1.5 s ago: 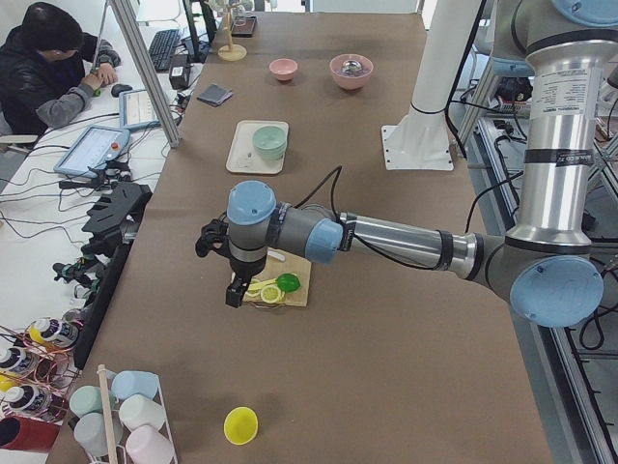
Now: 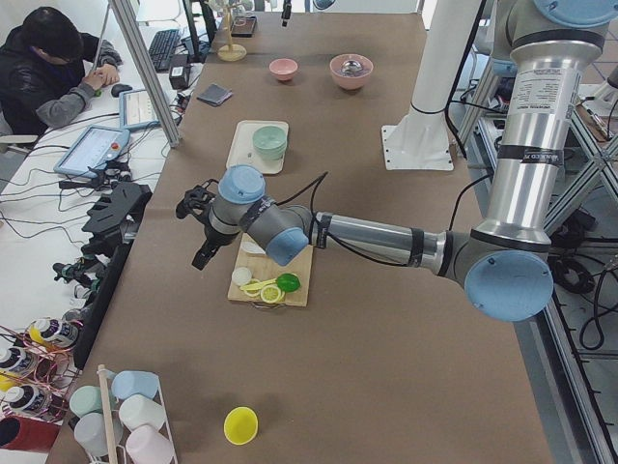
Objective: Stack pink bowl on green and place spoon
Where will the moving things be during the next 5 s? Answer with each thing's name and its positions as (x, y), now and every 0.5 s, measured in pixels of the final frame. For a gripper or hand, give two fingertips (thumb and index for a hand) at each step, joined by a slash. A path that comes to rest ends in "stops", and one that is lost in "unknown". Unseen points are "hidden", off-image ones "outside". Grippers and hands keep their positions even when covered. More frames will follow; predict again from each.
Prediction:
small pink bowl: (283, 69) (283, 69) (283, 69) (283, 68) (284, 68) (271, 69) (258, 73) (262, 93) (266, 113) (270, 126) (270, 132)
robot's left gripper: (201, 265)/(221, 240) (201, 258)/(220, 235) (203, 260)/(222, 236) (204, 261)/(223, 237) (205, 262)/(224, 238) (206, 263)/(225, 239) (208, 265)/(226, 241) (214, 262)/(230, 237) stops
robot's right gripper: (284, 26)/(284, 19) (285, 41)/(284, 33) (288, 60)/(288, 53) (289, 64)/(289, 60) (285, 61)/(285, 61) (268, 61)/(268, 61) (262, 67)/(262, 66) (268, 83)/(268, 82) (271, 106)/(272, 105) (274, 119)/(275, 118) (274, 126)/(275, 126)

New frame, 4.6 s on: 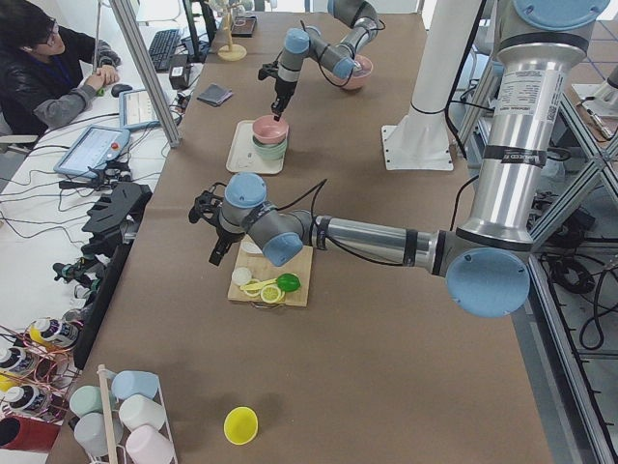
hand on the left: (98, 72)/(104, 75) (98, 72)/(105, 75) (98, 72)/(105, 75) (84, 67)/(87, 69) (57, 58)/(54, 57) (30, 49)/(22, 45) (26, 49)/(16, 46) (27, 50)/(16, 49) stops
robot's left gripper: (216, 260)/(231, 235) (217, 260)/(232, 235) (217, 261)/(232, 236) (218, 264)/(233, 239) (220, 254)/(235, 230) (234, 232)/(247, 209) (246, 243)/(259, 221) (256, 255)/(267, 235) (261, 257)/(270, 242) (265, 259)/(271, 248) (266, 257)/(271, 248)
robot's right gripper: (275, 121)/(275, 120) (275, 127)/(275, 126) (276, 129)/(277, 128) (273, 128)/(275, 125) (260, 117)/(267, 107) (258, 97)/(263, 86) (261, 84)/(263, 73) (262, 73)/(263, 62) (263, 69)/(264, 59) stops

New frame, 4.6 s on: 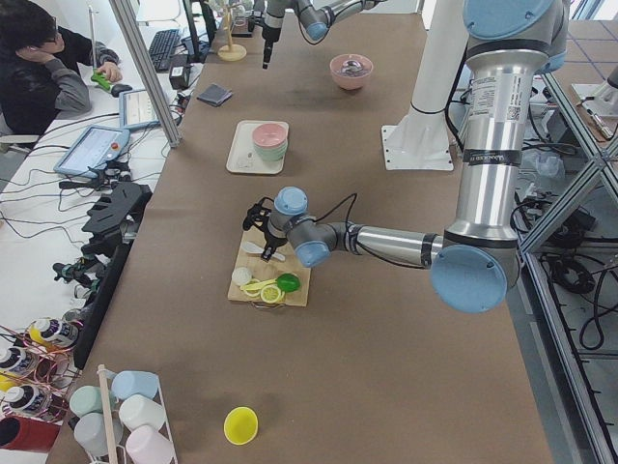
white spoon: (261, 250) (261, 250) (261, 243) (262, 232) (263, 220) (256, 174) (256, 140) (264, 129) (272, 130) (275, 132) (276, 135)
hand on the left: (27, 49)/(16, 48) (28, 52)/(18, 52) (31, 48)/(24, 46) (33, 40)/(32, 34) (36, 33)/(41, 23) (36, 31)/(42, 22) (38, 30)/(43, 23) (38, 32)/(43, 25) (39, 31)/(46, 23) stops
robot's left gripper: (265, 259)/(271, 248) (266, 256)/(270, 249) (267, 258)/(270, 252) (267, 255)/(269, 251) (268, 230)/(271, 226) (260, 176)/(262, 172) (260, 141)/(262, 138) (268, 133)/(269, 129) (278, 135)/(280, 132) (280, 138)/(282, 134) (274, 138)/(281, 127)
robot's right gripper: (264, 69)/(266, 58) (264, 68)/(266, 58) (264, 69)/(266, 58) (264, 69)/(266, 58) (265, 68)/(266, 58) (265, 66)/(266, 56) (267, 53)/(269, 44) (278, 38)/(279, 29) (288, 36)/(290, 27) (293, 35)/(295, 26) (294, 33)/(297, 24)

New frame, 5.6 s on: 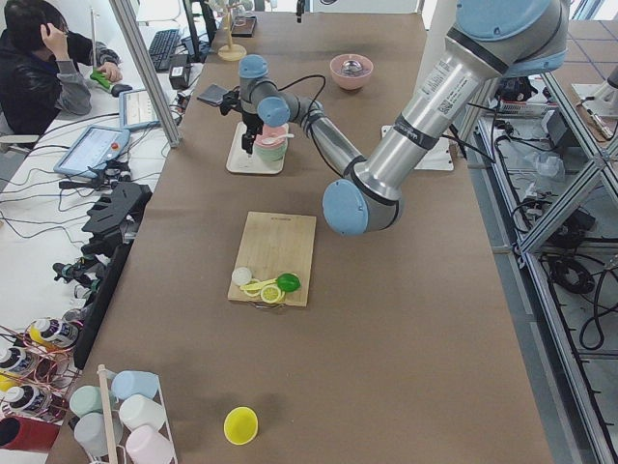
robot's left gripper: (249, 155)/(258, 137) (223, 190)/(236, 171) (234, 235)/(246, 213) (237, 274)/(246, 247) (244, 303)/(254, 272) (259, 314)/(268, 282) (270, 317)/(279, 285) (272, 314)/(282, 282) (272, 314)/(282, 283) (274, 318)/(284, 286) (275, 319)/(284, 288)
robot's right gripper: (300, 22)/(303, 13) (306, 15)/(308, 7) (309, 7)/outside (307, 6)/outside (307, 6)/outside (307, 6)/outside (307, 6)/outside (308, 6)/outside (309, 7)/outside stops

